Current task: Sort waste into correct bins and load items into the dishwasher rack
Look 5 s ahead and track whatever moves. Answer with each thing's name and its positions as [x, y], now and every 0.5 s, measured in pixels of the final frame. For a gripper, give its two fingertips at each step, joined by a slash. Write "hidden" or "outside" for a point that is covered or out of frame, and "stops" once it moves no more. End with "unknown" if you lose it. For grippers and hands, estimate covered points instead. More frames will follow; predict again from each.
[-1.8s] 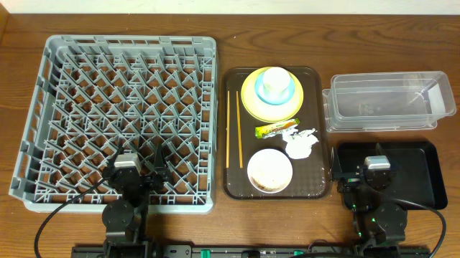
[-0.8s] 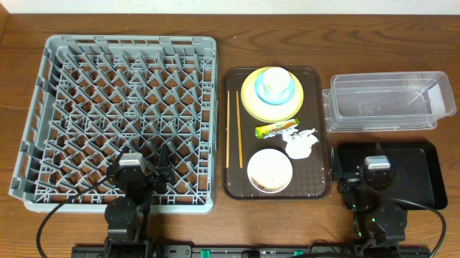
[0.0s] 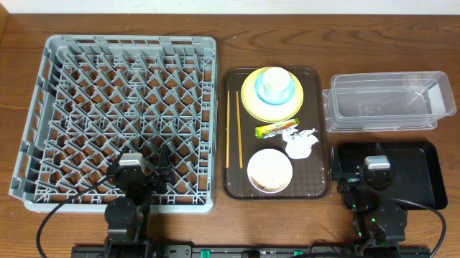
robot's left gripper: [129, 147]/[165, 147] [129, 147]/[165, 147] [129, 147]/[165, 146] [131, 147]/[166, 146] [123, 116]/[164, 113] [183, 90]/[184, 89] [225, 126]/[226, 126] [261, 159]/[262, 159] [238, 122]/[242, 122] [216, 118]/[236, 122] [217, 114]/[239, 118]

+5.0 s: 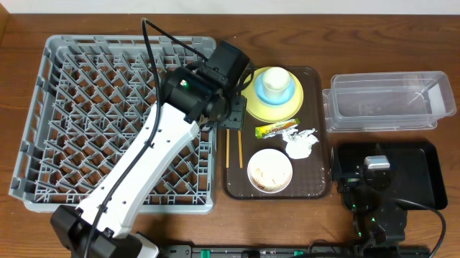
wooden chopstick A: [239, 129] [239, 129] [239, 129] [239, 129] [239, 129] [239, 129] [239, 129] [239, 129] [239, 129] [241, 129] [235, 119]
robot's left gripper: [217, 114]/[239, 118] [232, 112]/[245, 115] [235, 115]/[240, 116] [239, 120]/[241, 120] [238, 125]/[240, 126] [232, 124]/[236, 124] [220, 116]/[229, 117] [228, 118]/[237, 119] [237, 126]/[245, 127] [241, 126]/[243, 126] [236, 122]/[236, 122]

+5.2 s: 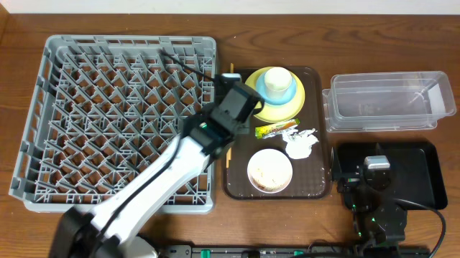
wooden chopstick A: [231, 112] [199, 110] [205, 112] [205, 115] [203, 125] stops
robot's left gripper: [230, 109]/[231, 109] [197, 108]/[198, 108] [203, 107]/[204, 107] [203, 108]/[208, 109] [207, 110]/[215, 111] [224, 110]/[229, 111] [235, 118]/[237, 118] [231, 121]/[234, 121] [227, 121]/[231, 121] [227, 122]/[231, 122] [233, 124]/[237, 124]

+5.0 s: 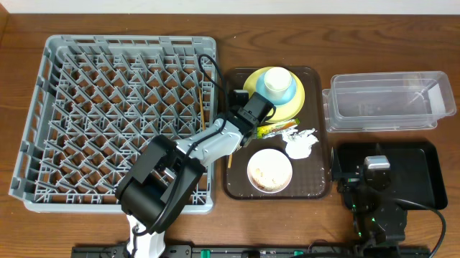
wooden chopstick B: [233, 130] [236, 130] [238, 130] [236, 130] [234, 126] [227, 122] [217, 121] [208, 119] [202, 123] [198, 129] [198, 129]
robot's left gripper: [233, 124]/[237, 124] [235, 124]/[239, 124] [237, 123]/[242, 124] [236, 123]/[238, 123] [235, 123]/[236, 123] [218, 111]/[219, 111] [201, 108]/[202, 108] [201, 109]/[202, 109] [198, 109]/[206, 109] [200, 110]/[208, 111] [224, 112]/[225, 112]

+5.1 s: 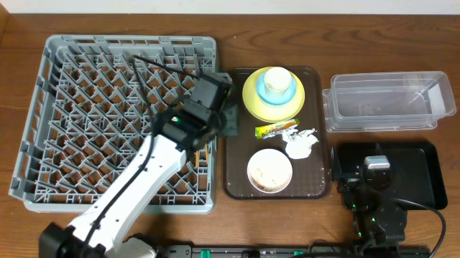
robot's left gripper: [230, 116]/[230, 116] [247, 129]/[249, 130] [242, 126]/[260, 130] [248, 128]/[273, 135] [246, 127]/[271, 134] [247, 127]/[271, 133] [250, 130]/[269, 135] [195, 121]/[218, 123] [104, 136]/[140, 124] stops
robot's right gripper: [335, 148]/[375, 146] [335, 148]/[375, 146] [335, 148]/[375, 146] [335, 148]/[375, 146] [335, 148]/[375, 146] [335, 148]/[375, 146] [335, 148]/[375, 146] [335, 148]/[375, 146] [335, 148]/[375, 146] [335, 148]/[375, 146] [329, 148]/[364, 145]

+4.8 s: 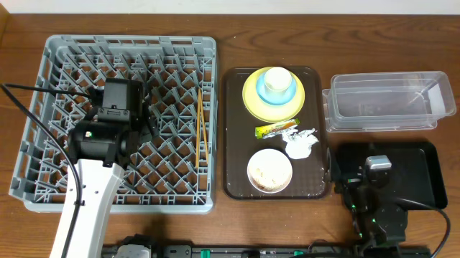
robot's right gripper: [330, 148]/[368, 145] [343, 138]/[380, 139] [320, 117]/[356, 122] [289, 125]/[293, 126] [294, 133]/[305, 135] [295, 145]/[307, 147] [293, 145]/[305, 147] [302, 156]/[302, 156] [319, 131]/[319, 131] [375, 110]/[375, 110] [380, 100]/[380, 100]

